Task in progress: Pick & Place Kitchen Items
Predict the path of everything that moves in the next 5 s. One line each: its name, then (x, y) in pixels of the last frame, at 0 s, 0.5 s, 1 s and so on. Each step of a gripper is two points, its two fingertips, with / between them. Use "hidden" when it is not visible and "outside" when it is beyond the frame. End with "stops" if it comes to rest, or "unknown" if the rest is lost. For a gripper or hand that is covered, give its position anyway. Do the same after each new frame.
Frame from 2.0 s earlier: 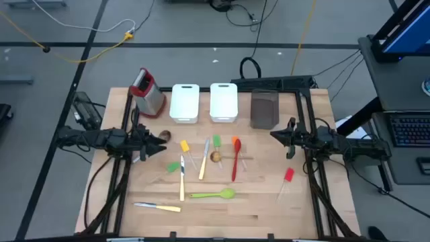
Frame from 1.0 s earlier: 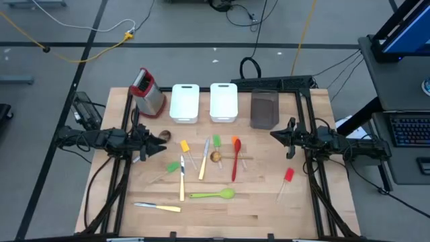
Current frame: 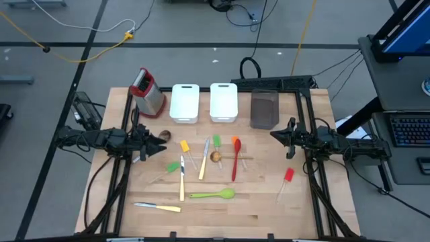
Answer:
robot's left gripper: (167, 142)/(166, 148) (166, 135)/(167, 143) (164, 127)/(164, 136) (178, 137)/(179, 147) (171, 147)/(174, 157) (170, 147)/(175, 156) (169, 150)/(175, 161) (173, 151)/(181, 163) (165, 160)/(176, 171) (165, 161)/(174, 173) (166, 156)/(174, 170)

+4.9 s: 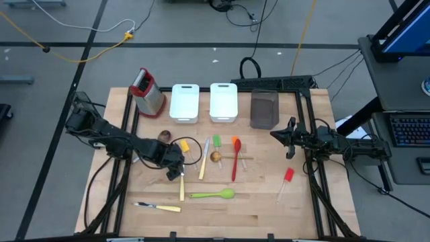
green spatula with clear handle: (165, 173) (165, 173) (165, 173) (165, 173) (165, 173) (165, 173) (165, 173) (165, 175) (165, 177) (196, 147) (216, 119)
robot's left gripper: (166, 156)/(174, 170) (166, 156)/(174, 170) (165, 159)/(173, 172) (166, 159)/(175, 171) (168, 161)/(174, 168) (171, 164)/(171, 164) (170, 164)/(170, 165) (169, 166)/(170, 166) (175, 167)/(175, 167) (212, 141)/(212, 141) (215, 96)/(215, 95)

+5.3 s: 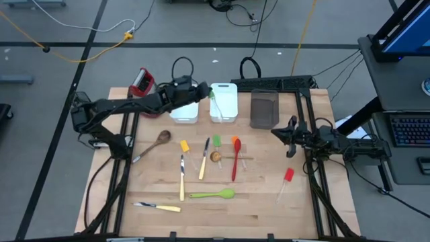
green spatula with clear handle: (216, 106) (204, 106) (192, 107) stops
robot's left gripper: (211, 88)/(211, 88) (199, 92)/(199, 92) (193, 97)/(193, 97) (183, 96)/(183, 96) (190, 96)/(190, 96) (185, 94)/(187, 94) (184, 93)/(186, 93) (180, 90)/(187, 90) (186, 94)/(193, 93) (198, 105)/(204, 108) (202, 123)/(206, 128)

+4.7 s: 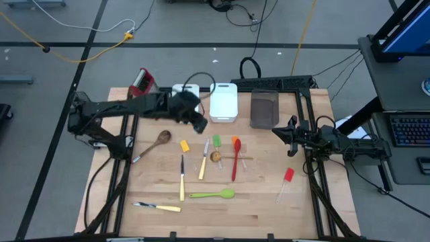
robot's left gripper: (201, 115)/(206, 119) (202, 121)/(206, 128) (191, 128)/(193, 134) (179, 135)/(180, 141) (176, 145)/(178, 150) (176, 148)/(178, 151) (188, 153)/(192, 154) (186, 155)/(193, 155) (189, 153)/(196, 150) (186, 156)/(193, 153) (185, 155)/(192, 152)

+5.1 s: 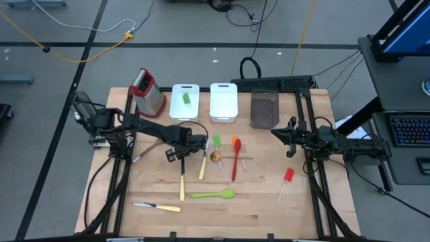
yellow spatula with clear handle: (189, 155) (189, 155) (189, 155) (189, 155) (189, 154) (188, 154) (188, 153) (188, 153) (192, 145) (197, 131) (203, 118)
robot's left gripper: (186, 156)/(193, 154) (186, 156)/(189, 155) (187, 153)/(187, 153) (185, 153)/(186, 152) (180, 150)/(188, 147) (181, 144)/(189, 142) (181, 147)/(188, 146) (186, 145)/(186, 145) (186, 140)/(187, 140) (196, 131)/(197, 131) (198, 97)/(199, 97)

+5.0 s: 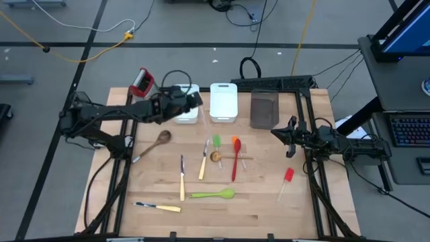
yellow spatula with clear handle: (203, 118) (192, 109) (187, 107) (185, 105) (184, 105) (184, 105) (185, 106) (187, 107) stops
robot's left gripper: (198, 97)/(199, 97) (187, 93)/(187, 93) (183, 93)/(184, 92) (186, 87)/(186, 87) (182, 93)/(183, 93) (182, 96)/(183, 96) (182, 94)/(185, 94) (180, 92)/(187, 93) (189, 88)/(194, 89) (206, 112)/(212, 113) (225, 134)/(230, 135)

